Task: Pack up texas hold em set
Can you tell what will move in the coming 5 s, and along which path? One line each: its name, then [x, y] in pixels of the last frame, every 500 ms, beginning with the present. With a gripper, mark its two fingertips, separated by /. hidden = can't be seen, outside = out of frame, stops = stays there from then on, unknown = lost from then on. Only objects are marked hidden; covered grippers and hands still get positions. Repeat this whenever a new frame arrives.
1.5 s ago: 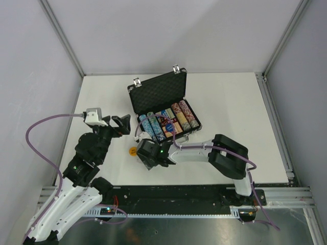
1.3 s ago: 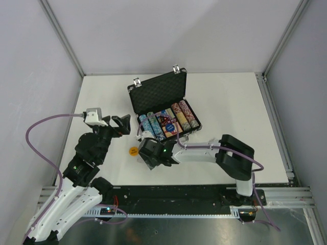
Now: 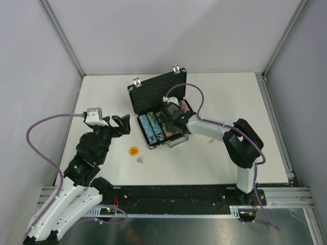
robot's left gripper: [110, 116]/[128, 114] [112, 116]/[130, 115] [124, 129]/[139, 126] [126, 154]/[139, 149] [126, 153]/[139, 149] [128, 152]/[138, 148] [128, 150]/[139, 147] [128, 150]/[139, 147] [128, 151]/[139, 149] stops
robot's right gripper: [168, 128]/[178, 125] [166, 127]/[178, 124] [164, 124]/[180, 121] [176, 129]/[192, 127] [179, 129]/[195, 128] stops

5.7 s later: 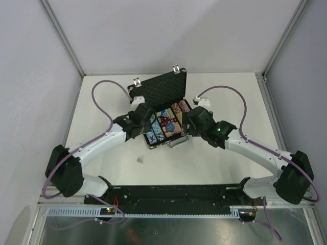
small silver key: [140, 160] [140, 160] [140, 160] [140, 160] [140, 160] [140, 160] hidden [138, 160] [138, 161] [138, 160] [145, 153]
robot's left gripper: [140, 127]/[148, 126] [160, 114]/[167, 114] [162, 114]/[171, 115] [162, 111]/[171, 112] [134, 104]/[147, 103] [115, 105]/[131, 102] [115, 105]/[132, 103] [114, 105]/[131, 103] [114, 105]/[131, 103] [114, 106]/[131, 103] [110, 105]/[127, 102]
robot's right gripper: [183, 128]/[199, 127] [194, 125]/[210, 127] [199, 125]/[216, 128] [198, 127]/[215, 128] [176, 140]/[189, 137] [144, 165]/[154, 157] [137, 166]/[146, 161] [140, 158]/[143, 157] [139, 157]/[143, 155] [140, 156]/[140, 156] [143, 147]/[143, 147]

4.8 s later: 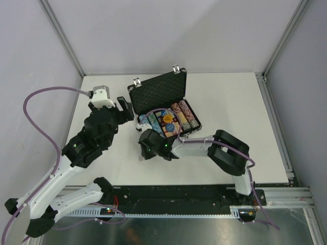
small silver key: [142, 159] [152, 141] hidden hidden hidden [171, 130] stops
small silver key: hidden hidden [212, 141] [212, 141] [212, 141] [212, 141] [212, 141] [210, 140] [209, 139] [206, 140] [204, 142]
robot's left gripper: [113, 105]/[130, 103] [108, 107]/[125, 103] [111, 107]/[129, 104] [112, 107]/[130, 104] [113, 107]/[130, 104] [116, 108]/[134, 106] [117, 108]/[135, 106] stops
robot's right gripper: [143, 154]/[143, 154] [151, 133]/[151, 133] [166, 124]/[166, 124] [169, 127]/[173, 126] [175, 117]/[184, 117] [211, 134]/[217, 136] [217, 141]/[221, 143] [213, 138]/[219, 140] [212, 135]/[215, 136] [211, 137]/[211, 137] [201, 137]/[211, 139]

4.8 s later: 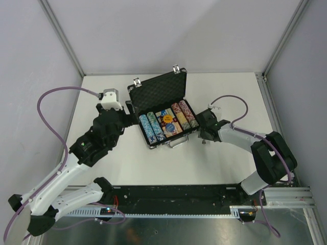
small silver key: [204, 141] [204, 143] [205, 142] hidden hidden hidden [171, 127] stops
robot's left gripper: [118, 109]/[136, 107] [118, 109]/[136, 108] [118, 109]/[136, 108] [117, 109]/[135, 108] [117, 109]/[135, 107] [117, 109]/[135, 108] [117, 113]/[137, 112] [110, 114]/[129, 117] [109, 111]/[129, 113] [112, 94]/[129, 88] [119, 84]/[129, 78]
robot's right gripper: [203, 135]/[211, 137] [201, 139]/[209, 140] [204, 139]/[204, 139] [191, 126]/[192, 126] [175, 121]/[177, 121] [168, 120]/[178, 119] [185, 115]/[200, 115] [229, 116]/[249, 124] [230, 112]/[250, 119] [217, 108]/[236, 112] [219, 111]/[238, 115]

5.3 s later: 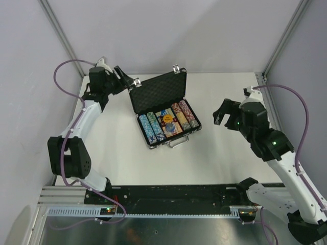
black poker chip case: [165, 109] [166, 111] [168, 119] [169, 122] stops
robot's left gripper: [125, 85]/[133, 80] [127, 94]/[135, 88] [128, 98]/[136, 93] [131, 110]/[139, 104] [136, 132]/[147, 126] [141, 139]/[151, 134] [146, 137]/[154, 133] [146, 137]/[153, 133] stops
robot's right gripper: [215, 113]/[233, 117] [187, 109]/[203, 111] [181, 108]/[197, 109] [202, 102]/[220, 105] [201, 124]/[216, 126] [196, 129]/[209, 131] [191, 129]/[205, 129] [174, 135]/[184, 133] [159, 140]/[164, 139] [157, 148]/[160, 147] [161, 152]/[164, 150]

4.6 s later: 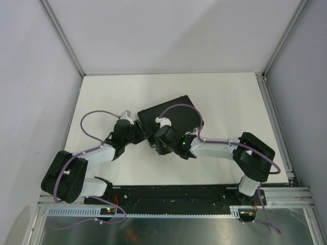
robot's right gripper: [157, 149]/[159, 148] [160, 150]/[165, 149] [159, 144]/[168, 141] [162, 142]/[169, 141] [161, 143]/[165, 143] [163, 146]/[164, 145] [161, 146]/[164, 145] [162, 146]/[164, 145] [161, 146]/[165, 144] [161, 142]/[166, 141] [184, 128]/[190, 128]

